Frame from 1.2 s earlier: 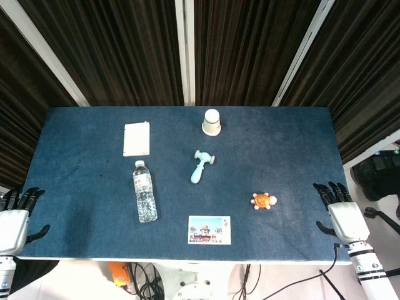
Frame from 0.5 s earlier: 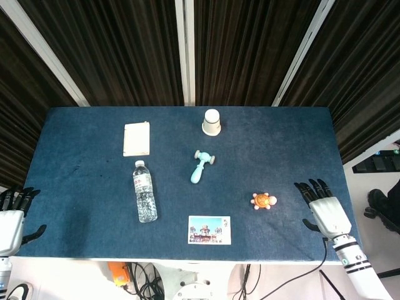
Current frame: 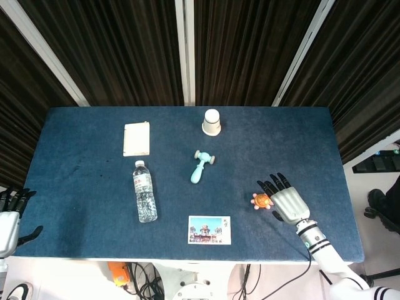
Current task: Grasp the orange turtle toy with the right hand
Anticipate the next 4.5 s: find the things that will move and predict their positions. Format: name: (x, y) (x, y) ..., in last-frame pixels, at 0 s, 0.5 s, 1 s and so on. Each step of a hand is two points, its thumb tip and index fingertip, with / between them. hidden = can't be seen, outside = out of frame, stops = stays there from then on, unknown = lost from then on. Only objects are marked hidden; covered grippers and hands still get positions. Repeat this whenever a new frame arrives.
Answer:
right robot hand: (273, 212)/(258, 181) (267, 207)/(254, 185) (265, 205)/(257, 190) (268, 204)/(261, 190) (273, 202)/(265, 189) (272, 204)/(262, 187) (269, 203)/(261, 189) (270, 203)/(261, 186) (273, 204)/(259, 179) (271, 203)/(265, 192)

